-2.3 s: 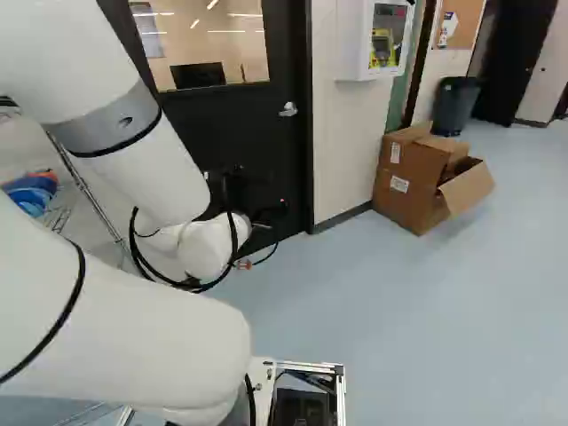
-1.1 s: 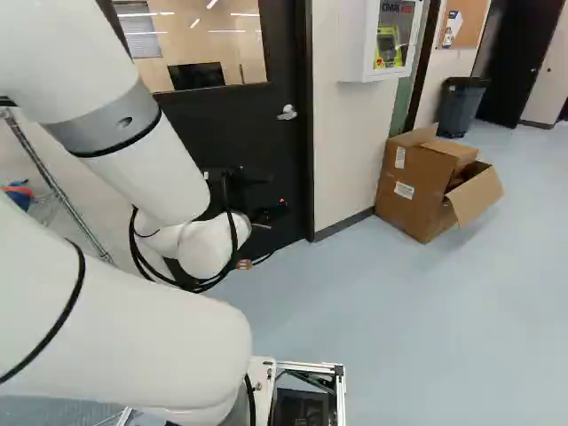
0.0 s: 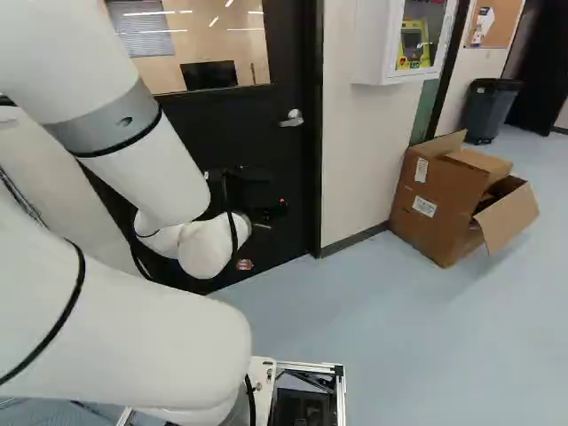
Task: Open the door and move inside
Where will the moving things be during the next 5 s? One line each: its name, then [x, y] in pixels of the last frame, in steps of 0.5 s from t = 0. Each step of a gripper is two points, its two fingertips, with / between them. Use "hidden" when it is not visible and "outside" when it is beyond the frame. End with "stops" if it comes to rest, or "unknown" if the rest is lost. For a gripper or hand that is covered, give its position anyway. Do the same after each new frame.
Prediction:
black door with window: [209, 136] [214, 141] [213, 147] [207, 151] stops
black robot gripper: [281, 204]/[288, 208] [281, 204]/[288, 208] [281, 204]/[288, 208] [281, 204]/[288, 208] [282, 199]/[288, 202] [286, 185]/[292, 189] [294, 171]/[301, 175] [304, 156]/[311, 160] [308, 139]/[314, 143] [304, 126]/[310, 129] [301, 119]/[307, 122]

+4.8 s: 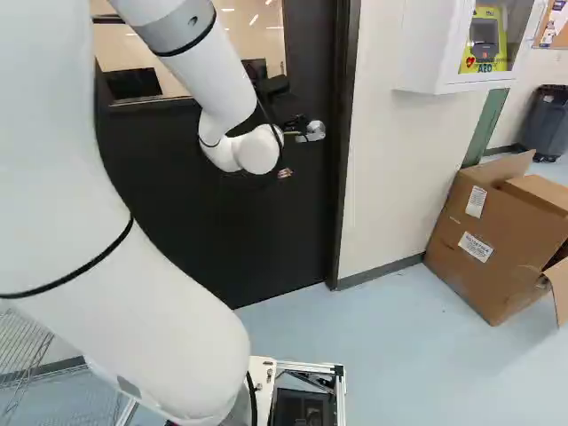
black robot gripper: [301, 118]/[307, 122] [302, 120]/[308, 123] [303, 122]/[308, 125] [304, 125]/[309, 128] [304, 132]/[310, 136] [304, 140]/[309, 144] [302, 149]/[308, 152] [302, 153]/[308, 157] [303, 155]/[309, 159] [304, 157]/[310, 161] [305, 147]/[311, 151]

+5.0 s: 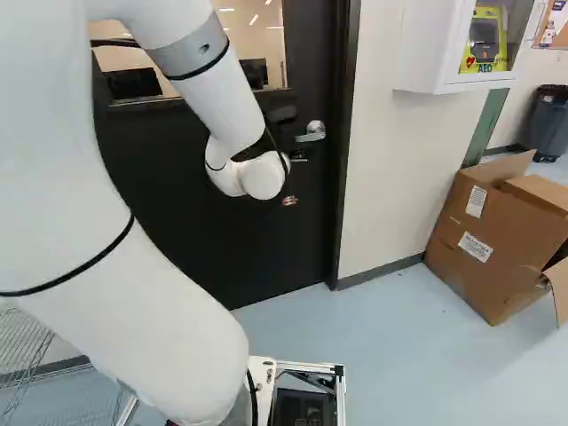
black robot gripper: [305, 147]/[311, 151] [308, 138]/[314, 141] [310, 130]/[317, 134] [311, 131]/[317, 135] [311, 135]/[317, 139] [310, 142]/[316, 146] [309, 150]/[314, 153] [310, 152]/[315, 156] [312, 153]/[317, 157] [311, 153]/[317, 156] [305, 149]/[310, 152]

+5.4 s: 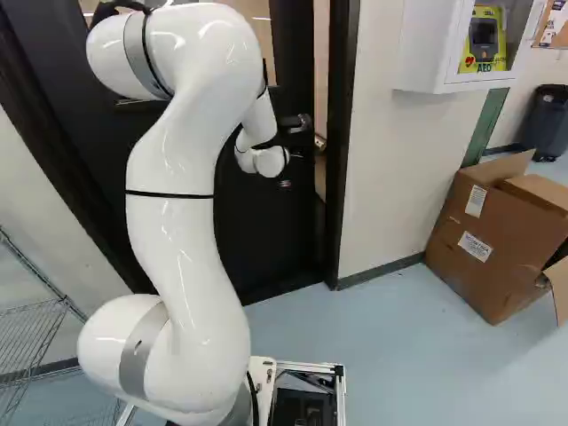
black door with window: [195, 148] [191, 146] [188, 146] [188, 146] [188, 146] [187, 145] [185, 144] [179, 142] [173, 141] [166, 139] [160, 138]
black robot gripper: [299, 146]/[304, 149] [292, 143]/[297, 146] [289, 142]/[295, 146] [280, 143]/[286, 147] [272, 144]/[277, 148] [260, 142]/[266, 146] [248, 138]/[254, 142] [239, 138]/[244, 141] [231, 138]/[237, 141] [227, 138]/[233, 142] [225, 139]/[231, 142]

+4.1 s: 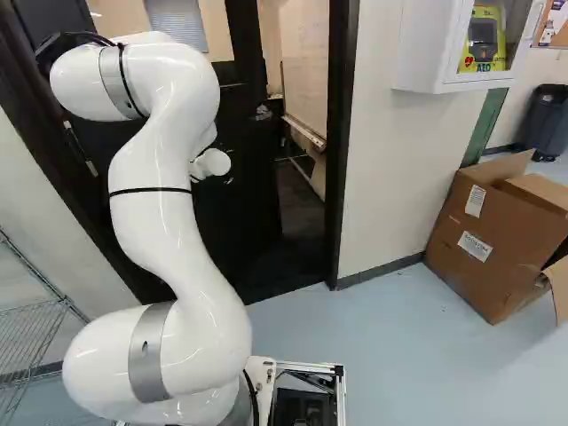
black door with window: [171, 140] [165, 139] [159, 138] [154, 138] stops
black robot gripper: [230, 138]/[235, 141] [227, 138]/[232, 142] [226, 139]/[231, 143] [229, 140]/[235, 144] [236, 144]/[241, 147] [244, 148]/[249, 152] [252, 154]/[257, 157] [261, 159]/[266, 163] [270, 166]/[276, 170] [280, 172]/[285, 175] [286, 174]/[292, 178]

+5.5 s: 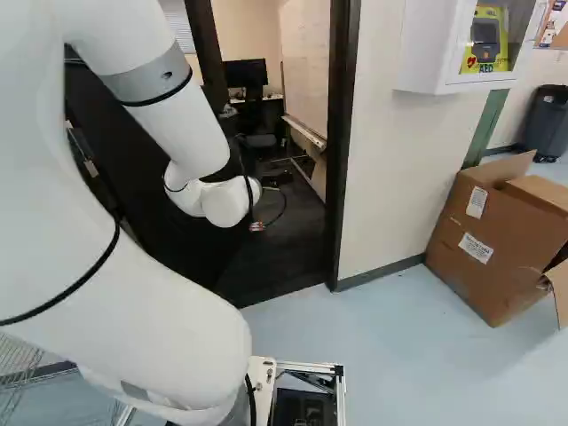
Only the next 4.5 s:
black door with window: [154, 138] [154, 139] [162, 141] [177, 143] [195, 144] [210, 146] [210, 149] [207, 151] stops

